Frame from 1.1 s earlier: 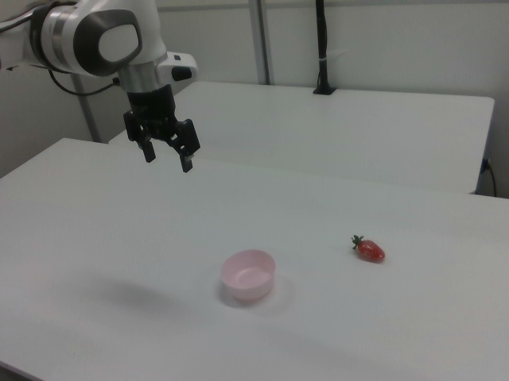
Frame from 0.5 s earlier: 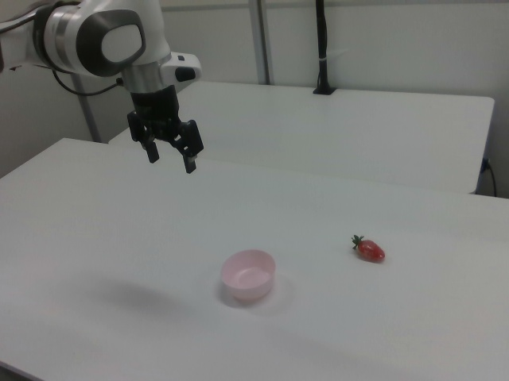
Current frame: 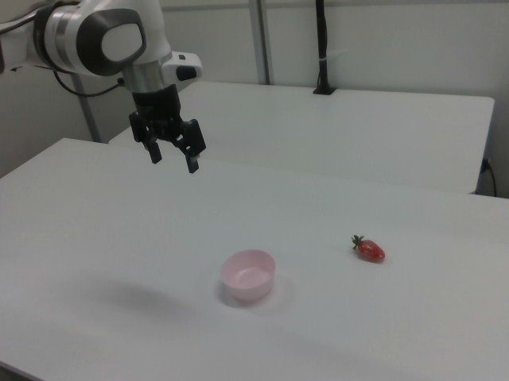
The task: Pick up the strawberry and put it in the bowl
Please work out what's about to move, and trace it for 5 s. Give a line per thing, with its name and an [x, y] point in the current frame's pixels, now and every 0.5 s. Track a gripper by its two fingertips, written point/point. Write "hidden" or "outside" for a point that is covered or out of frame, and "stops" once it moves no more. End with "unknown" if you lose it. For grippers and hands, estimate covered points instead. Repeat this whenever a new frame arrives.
red strawberry: [369, 250] [369, 250] [369, 250] [369, 250] [368, 253] [367, 255] [367, 251] [371, 235] [330, 227] [279, 224] [264, 250]
gripper: [194, 170]/[160, 162] [256, 178]/[224, 169] [330, 221]/[315, 198] [366, 248]/[360, 220] [377, 260]/[372, 233] [382, 262]/[377, 246] [383, 259]/[380, 249] [391, 245]/[387, 235] [366, 215]/[359, 207] [298, 224]/[290, 217] [269, 249]/[261, 242]

